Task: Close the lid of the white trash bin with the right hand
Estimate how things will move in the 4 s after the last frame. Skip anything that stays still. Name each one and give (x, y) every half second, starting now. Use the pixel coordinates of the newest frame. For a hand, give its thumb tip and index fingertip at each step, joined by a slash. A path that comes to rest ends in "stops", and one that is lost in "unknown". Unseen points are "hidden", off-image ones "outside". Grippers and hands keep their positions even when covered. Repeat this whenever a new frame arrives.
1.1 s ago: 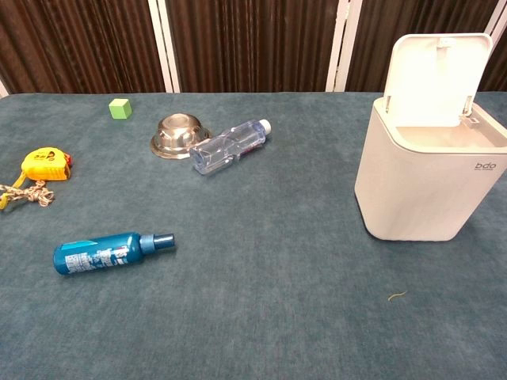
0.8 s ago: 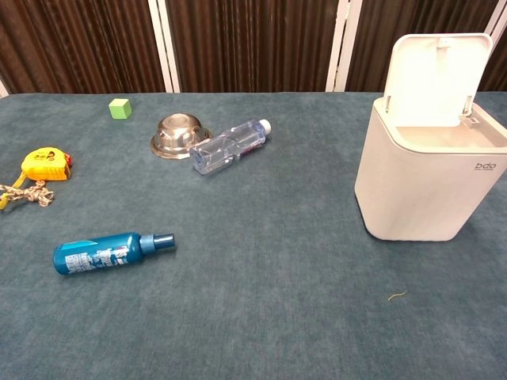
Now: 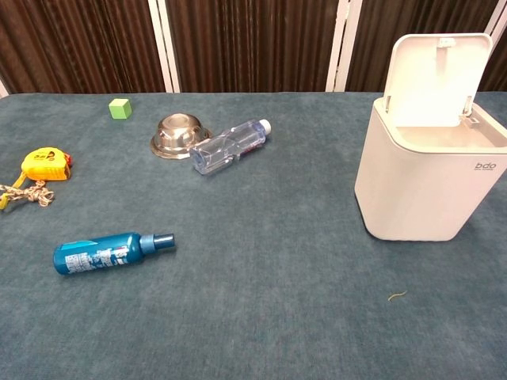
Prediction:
white trash bin lid: (435, 79) (435, 79) (435, 79) (441, 93) (448, 115) (445, 125) (453, 123) (445, 125) (445, 125)
right hand: outside (489, 31)/(487, 0) (478, 50)/(442, 26) (493, 80)/(456, 59) (505, 124)/(466, 110) (505, 146)/(485, 132) (505, 149)/(496, 135) outside outside

